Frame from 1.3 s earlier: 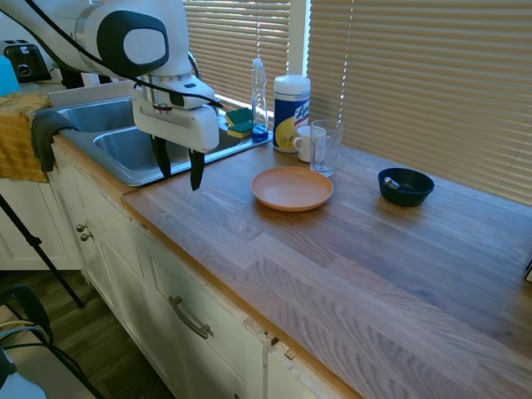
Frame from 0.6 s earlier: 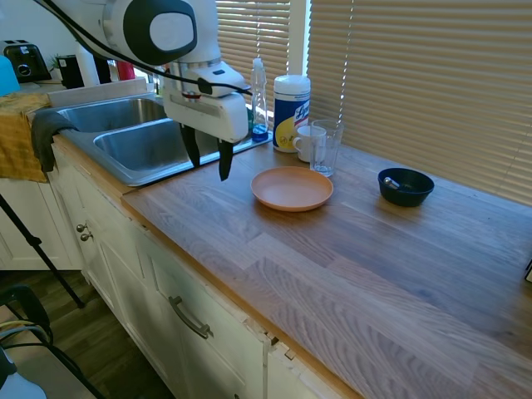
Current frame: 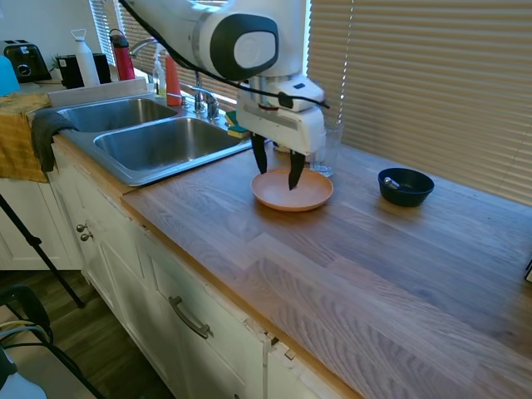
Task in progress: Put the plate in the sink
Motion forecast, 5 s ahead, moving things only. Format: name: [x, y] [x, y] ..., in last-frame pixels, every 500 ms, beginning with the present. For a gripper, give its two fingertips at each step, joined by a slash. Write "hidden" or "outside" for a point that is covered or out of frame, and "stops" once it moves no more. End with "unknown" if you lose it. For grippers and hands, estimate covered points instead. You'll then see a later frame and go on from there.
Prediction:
orange plate: [292, 189] [292, 189] [291, 188] [290, 188] [286, 185] [283, 185] [276, 175] [251, 152] [198, 123] [170, 128] hidden
gripper: [291, 184]/[264, 170] [320, 200]/[294, 182] [322, 208]/[296, 187] [319, 207]/[297, 189] [315, 204]/[305, 195] [309, 199]/[309, 198] [305, 194]/[305, 193] [284, 155]/[284, 155] [226, 123]/[226, 123] [189, 129]/[189, 129] [180, 149]/[180, 149]

